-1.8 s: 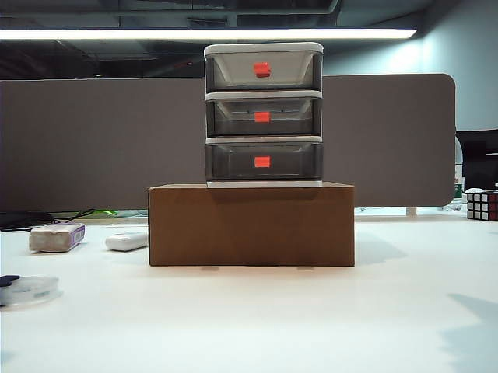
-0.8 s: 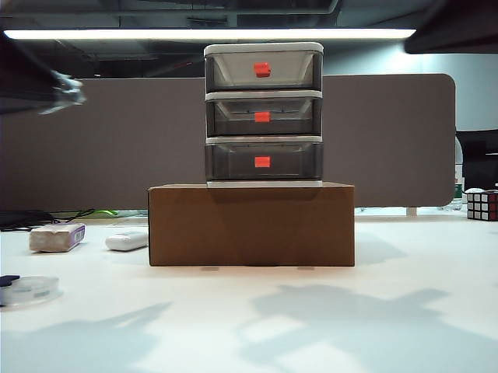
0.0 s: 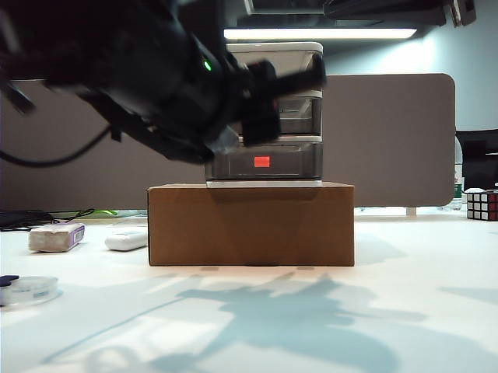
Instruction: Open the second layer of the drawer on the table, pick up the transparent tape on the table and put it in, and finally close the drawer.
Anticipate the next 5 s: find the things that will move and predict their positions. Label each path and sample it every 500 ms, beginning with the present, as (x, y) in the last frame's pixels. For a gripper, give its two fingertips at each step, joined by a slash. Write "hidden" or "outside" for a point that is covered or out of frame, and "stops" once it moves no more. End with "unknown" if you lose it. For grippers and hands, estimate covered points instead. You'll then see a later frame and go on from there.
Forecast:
translucent drawer with red handle: (264, 117) (264, 117) (264, 117) (264, 117) (259, 118) (258, 118) (258, 118) (259, 118) (260, 117) (265, 112) (268, 108)
robot's left gripper: (238, 141)/(267, 136) (245, 115)/(271, 112) (244, 123)/(269, 123) (254, 118)/(280, 117) (252, 119)/(275, 118) (250, 120)/(262, 120) (253, 120)/(259, 119) (254, 120)/(260, 119) (258, 116)/(264, 116) (268, 113)/(274, 113) (270, 108)/(277, 108)
robot's right gripper: (327, 5)/(327, 5) (321, 38)/(321, 38) (322, 38)/(322, 38) (322, 34)/(322, 34) (322, 34)/(322, 34) (322, 34)/(322, 34) (288, 59)/(288, 59) (275, 50)/(275, 50) (286, 62)/(286, 62) stops

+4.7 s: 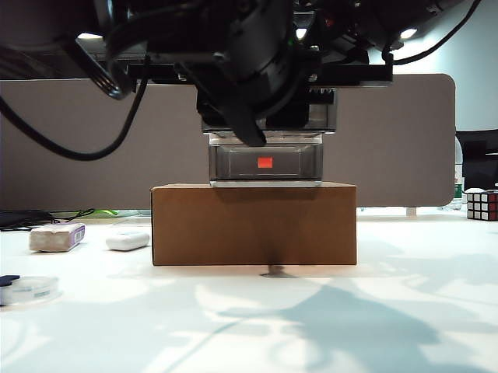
transparent tape with dark cutter: (27, 291) (27, 291) (27, 291) (27, 291) (27, 291) (27, 291) (27, 291) (27, 291) (35, 253) (105, 89) (215, 59)
robot's left gripper: (269, 112)/(276, 112) (271, 108)/(278, 108) (240, 68)/(286, 70) (127, 41)/(153, 37) (6, 125)/(22, 115) outside/(13, 221) (7, 263)/(23, 288) (25, 288)/(39, 310) (31, 277)/(38, 289) (97, 15)/(108, 16) (250, 36)/(266, 36)
robot's right gripper: (287, 62)/(287, 62) (287, 62)/(287, 62) (287, 61)/(287, 61) (276, 58)/(276, 58) (282, 32)/(282, 32) (289, 47)/(289, 47) (293, 62)/(293, 62) (293, 63)/(293, 63) (296, 52)/(296, 52) (309, 31)/(309, 31) (314, 14)/(314, 14)

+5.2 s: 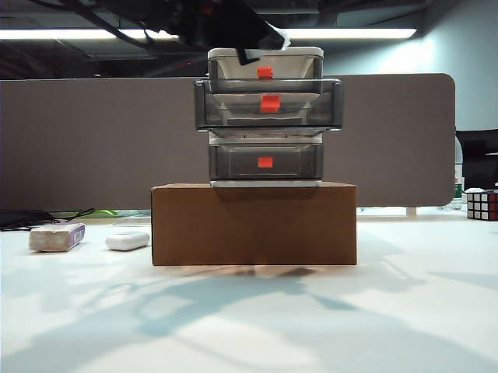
transparent tape with dark cutter: (262, 46) (272, 78) (279, 105) (285, 118) (283, 118) (280, 125) (278, 130) stops
translucent drawer with red handle: (268, 107) (268, 107) (268, 107) (268, 107) (267, 107) (266, 115) (266, 120) stops
robot's left gripper: (264, 43)/(280, 44) (265, 70)/(281, 68) (263, 69)/(290, 60) (197, 31)/(198, 27) (233, 101)/(235, 99) (253, 115)/(255, 115) (252, 127)/(255, 127) outside (4, 64)/(7, 62) (12, 94)/(15, 93) outside
robot's right gripper: (319, 2)/(319, 2) outside outside outside (260, 59)/(260, 59) (265, 63)/(265, 63) (266, 63)/(266, 63) outside (449, 54)/(449, 54) (481, 114)/(481, 114) outside

